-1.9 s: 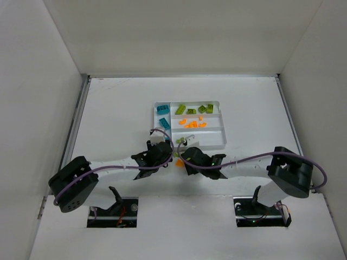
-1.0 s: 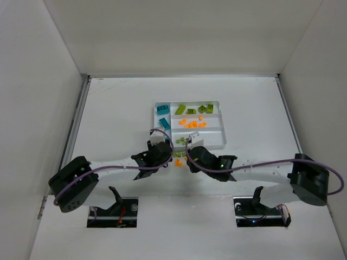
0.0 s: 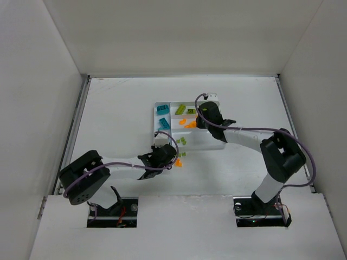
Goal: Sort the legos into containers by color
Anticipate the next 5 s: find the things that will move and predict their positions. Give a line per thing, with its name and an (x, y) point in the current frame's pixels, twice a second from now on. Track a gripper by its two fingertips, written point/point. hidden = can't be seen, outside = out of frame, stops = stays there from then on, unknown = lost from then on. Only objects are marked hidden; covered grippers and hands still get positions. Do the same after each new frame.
curved orange lego: (178, 162) (178, 162) (178, 162) (178, 162) hidden hidden hidden hidden hidden (196, 119) (196, 119)
robot's left gripper: (166, 154)/(169, 154) (167, 152)/(170, 152) (177, 138)/(181, 138) (176, 136)/(184, 137) (163, 139)/(171, 139) (152, 147)/(159, 146) (159, 154)/(167, 154) (168, 153)/(176, 153) (171, 154)/(179, 155) (174, 153)/(179, 153) (176, 148)/(180, 148)
robot's right gripper: (197, 120)/(199, 120) (198, 119)/(203, 119) (204, 139)/(206, 140) (185, 162)/(192, 161) (172, 164)/(182, 161) (175, 160)/(177, 160) (178, 142)/(180, 142) (195, 120)/(197, 120) (193, 117)/(201, 118) (193, 122)/(201, 123) (201, 132)/(204, 133)

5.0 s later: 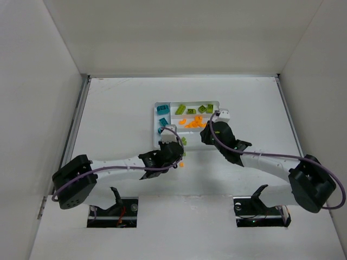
small orange lego: (182, 164) (182, 164) hidden hidden hidden hidden (199, 123) stops
robot's left gripper: (176, 148)/(180, 148) (176, 138)/(182, 138) (162, 140)/(169, 139) (159, 150)/(166, 150) (162, 155)/(169, 155) (164, 154)/(171, 154) (168, 152)/(174, 152) (171, 152)/(174, 152) (173, 142)/(176, 142) (168, 140)/(176, 139) (155, 146)/(162, 144)
robot's right gripper: (201, 132)/(204, 133) (188, 159)/(194, 157) (178, 163)/(184, 162) (181, 163)/(183, 163) (197, 127)/(199, 128) (198, 118)/(206, 119) (195, 142)/(200, 142) (187, 159)/(193, 158) (182, 157)/(189, 157) (181, 155)/(187, 155) (183, 153)/(185, 153)

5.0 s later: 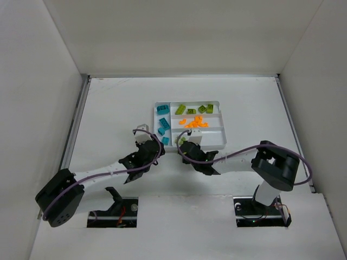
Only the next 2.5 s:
small green lego: hidden (180, 152) hidden hidden hidden (196, 134)
robot's left gripper: (155, 146)/(162, 144) (169, 153)/(176, 153) (177, 153)/(184, 152) (182, 153)/(186, 153) (187, 134)/(191, 134) (164, 135)/(184, 133)
robot's right gripper: (183, 153)/(185, 153) (197, 134)/(199, 135) (198, 133)/(205, 133) (202, 142)/(209, 143) (207, 145)/(213, 146) (217, 140)/(223, 141)

